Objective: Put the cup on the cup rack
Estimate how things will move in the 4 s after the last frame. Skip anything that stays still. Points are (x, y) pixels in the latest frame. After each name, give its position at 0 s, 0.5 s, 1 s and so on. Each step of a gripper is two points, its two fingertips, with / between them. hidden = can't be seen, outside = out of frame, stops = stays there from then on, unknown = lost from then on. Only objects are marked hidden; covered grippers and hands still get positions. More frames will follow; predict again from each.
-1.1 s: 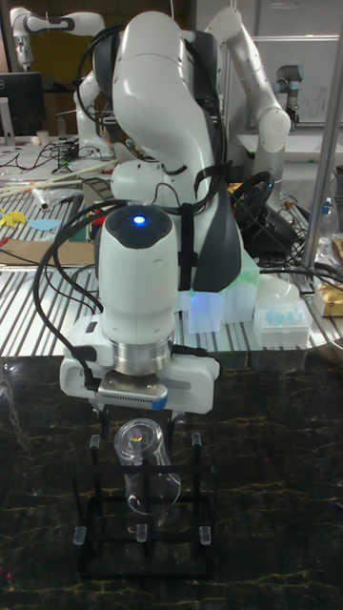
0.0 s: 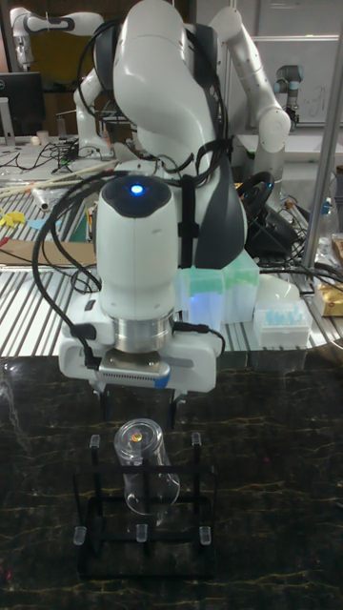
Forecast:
white robot gripper with black fingers: (107, 420)/(171, 428) (122, 385)/(186, 394) (138, 351)/(201, 361) (140, 332)/(202, 339) (138, 324)/(200, 331) (139, 324)/(200, 329) (141, 324)/(201, 328) (143, 324)/(203, 326) (137, 333)/(196, 334)

